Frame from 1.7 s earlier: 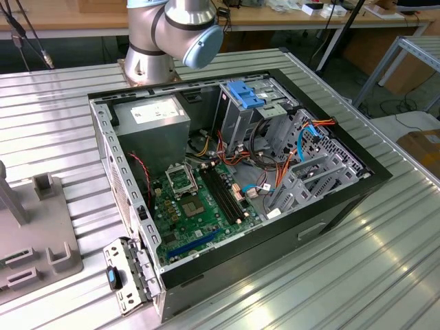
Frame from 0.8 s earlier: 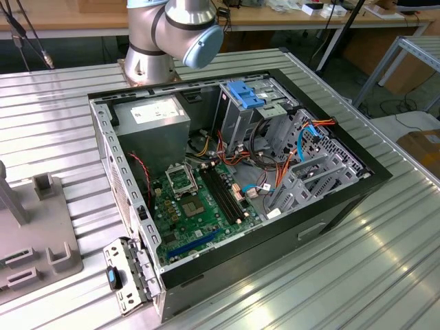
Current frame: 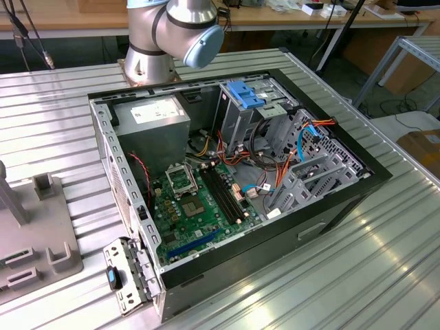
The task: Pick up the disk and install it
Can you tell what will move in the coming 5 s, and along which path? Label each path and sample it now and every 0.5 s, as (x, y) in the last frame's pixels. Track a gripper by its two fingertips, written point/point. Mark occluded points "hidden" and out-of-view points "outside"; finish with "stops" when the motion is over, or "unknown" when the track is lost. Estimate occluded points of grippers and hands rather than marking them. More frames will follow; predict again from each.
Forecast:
hard disk in blue caddy: hidden hidden hidden (4, 90) (10, 64) (18, 57) (26, 54) (34, 52) (46, 51) (60, 49) (65, 49)
gripper: outside outside outside outside outside outside outside outside (8, 9)/(10, 21) (30, 8)/(33, 20) (37, 8)/(41, 20)

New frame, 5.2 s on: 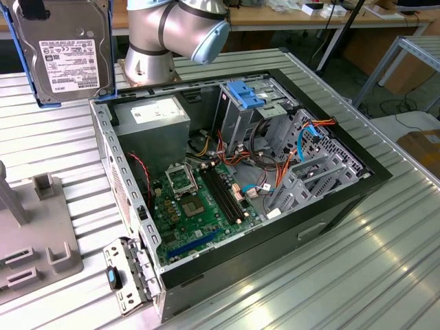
hard disk in blue caddy: (67, 49) (78, 48) (89, 47) (100, 46) (105, 46) (108, 46) (111, 46) (115, 45) (117, 45) stops
gripper: (38, 8)/(41, 20) (51, 8)/(55, 19) (68, 8)/(72, 19) (77, 7)/(82, 18) (77, 7)/(82, 18) (79, 7)/(84, 18) (86, 7)/(91, 18) (91, 7)/(96, 18) (93, 7)/(99, 18) stops

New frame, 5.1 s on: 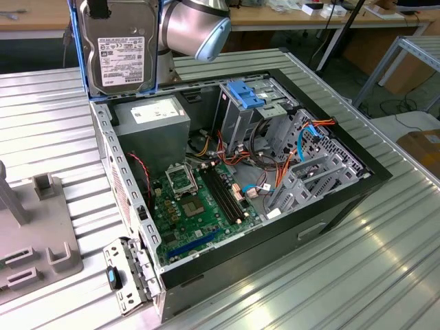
hard disk in blue caddy: (120, 45) (124, 44) (126, 44) (127, 44) (127, 44) (128, 44) (135, 44) (143, 43) (152, 43) (159, 42) (161, 42)
gripper: (96, 7)/(102, 18) (102, 7)/(107, 17) (103, 7)/(109, 17) (104, 7)/(109, 17) (104, 7)/(109, 17) (105, 7)/(111, 17) (113, 7)/(119, 17) (125, 7)/(131, 17) (132, 6)/(139, 16) (141, 6)/(148, 16) (144, 6)/(151, 16)

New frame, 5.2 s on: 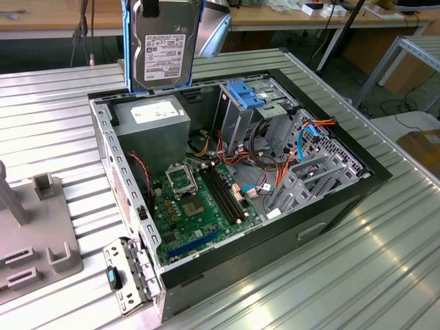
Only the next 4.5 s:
hard disk in blue caddy: (162, 42) (163, 42) (165, 42) (168, 44) (175, 44) (181, 45) (183, 47) (185, 47) (191, 47) (198, 47)
gripper: (144, 6)/(151, 16) (144, 6)/(151, 16) (146, 7)/(153, 17) (150, 9)/(157, 19) (158, 9)/(165, 19) (164, 11)/(171, 20) (166, 13)/(173, 23) (168, 13)/(176, 23) (173, 14)/(181, 24) (184, 14)/(192, 23)

